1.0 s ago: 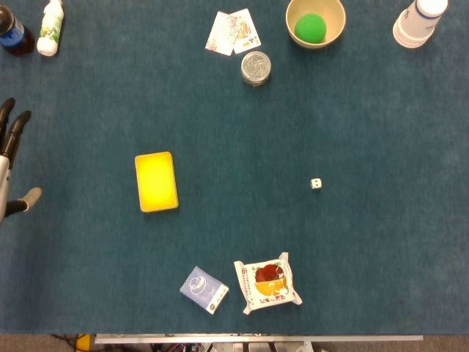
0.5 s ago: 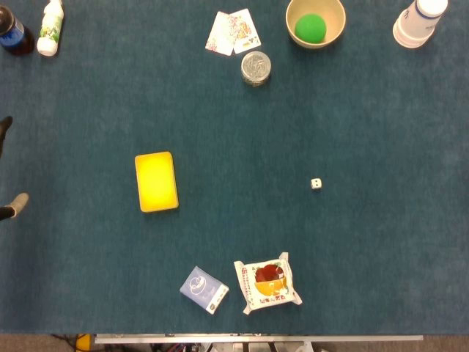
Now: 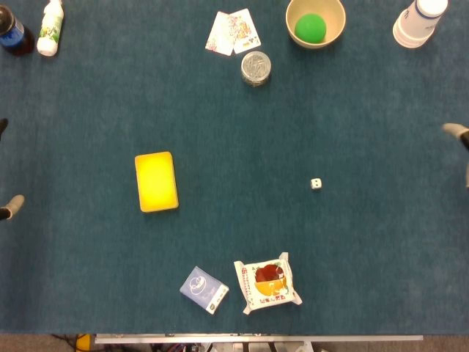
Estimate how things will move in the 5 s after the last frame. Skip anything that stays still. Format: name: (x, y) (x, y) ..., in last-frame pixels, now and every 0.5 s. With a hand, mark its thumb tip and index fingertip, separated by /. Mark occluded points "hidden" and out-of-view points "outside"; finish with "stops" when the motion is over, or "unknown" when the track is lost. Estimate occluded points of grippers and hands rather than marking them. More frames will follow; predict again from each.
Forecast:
small white die: (316, 183) (316, 183) (316, 183) (316, 183) (316, 183) (316, 183) (322, 182) (329, 181) stops
left robot hand: (21, 198)/(5, 121) (23, 199)/(7, 122) (20, 200)/(4, 124) (16, 202)/(0, 126) (14, 204)/(0, 129) stops
right robot hand: (445, 128)/(468, 185) (369, 153)/(394, 180) (323, 169)/(346, 187) (304, 180)/(325, 194) (308, 188)/(329, 201) (309, 186)/(329, 199) (318, 185)/(338, 198) (333, 180)/(353, 195) (338, 180)/(359, 197) (339, 184)/(360, 201) (339, 187)/(359, 203)

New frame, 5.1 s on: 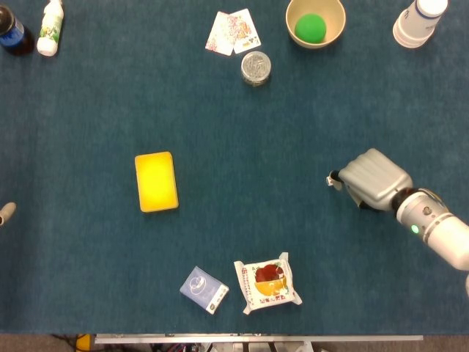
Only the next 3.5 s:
small white die: (331, 180) (331, 179) (331, 175) (331, 170) (329, 164) (326, 160) stops
left robot hand: (13, 205)/(0, 131) (13, 205)/(0, 131) (13, 206)/(0, 131) (13, 206)/(0, 132) (13, 207)/(0, 132) (19, 203)/(7, 127) (41, 190)/(37, 115) (64, 178)/(71, 105)
right robot hand: (339, 188)/(359, 204) (336, 188)/(357, 204) (334, 182)/(355, 199) (335, 173)/(355, 191) (332, 164)/(353, 183) (342, 149)/(368, 176) (397, 130)/(425, 170) outside

